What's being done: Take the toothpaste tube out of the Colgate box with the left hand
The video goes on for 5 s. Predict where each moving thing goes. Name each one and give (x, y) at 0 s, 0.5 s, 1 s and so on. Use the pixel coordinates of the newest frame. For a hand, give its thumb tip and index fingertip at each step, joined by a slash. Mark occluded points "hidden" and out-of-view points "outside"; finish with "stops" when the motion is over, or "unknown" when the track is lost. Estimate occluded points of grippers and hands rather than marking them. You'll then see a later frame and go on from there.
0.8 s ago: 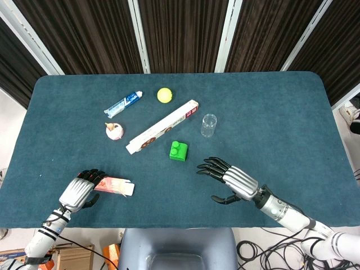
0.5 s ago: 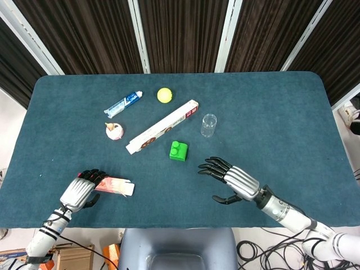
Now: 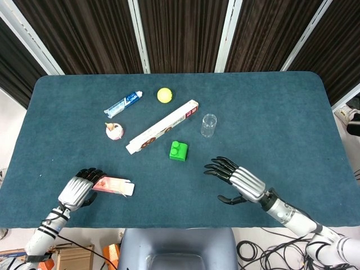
pink and red Colgate box: (105, 184) (105, 184) (105, 184) (106, 182) (108, 182) (98, 179) (87, 174) (76, 169) (73, 168) (62, 155) (78, 165)
left robot hand: (96, 192)/(106, 174) (87, 192)/(96, 173) (82, 191)/(91, 173) (86, 190)/(94, 172) (87, 190)/(94, 174) (74, 186)/(83, 170) (65, 181)/(72, 165) (58, 175)/(64, 160) (56, 174)/(61, 160) (45, 162)/(50, 147) (51, 172)/(60, 155)
right robot hand: (218, 196)/(204, 173) (241, 203)/(229, 179) (257, 209)/(245, 184) (257, 212)/(245, 187) (257, 212)/(245, 188) (257, 215)/(244, 191) (260, 216)/(248, 191) (263, 214)/(252, 190) (263, 214)/(251, 190) (262, 215)/(251, 191) (261, 216)/(249, 192)

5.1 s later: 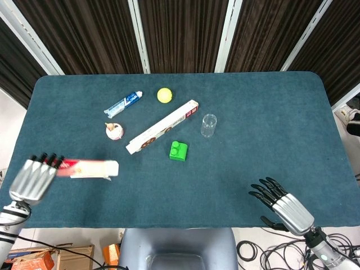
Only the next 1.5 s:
pink and red Colgate box: (82, 168) (95, 191) stops
left robot hand: (53, 175)/(63, 157) (73, 198)/(82, 181) (65, 196)/(77, 167) (49, 199)/(52, 168)
right robot hand: (261, 217)/(249, 192) (262, 217)/(249, 192) (262, 216)/(250, 192) (271, 209)/(263, 181)

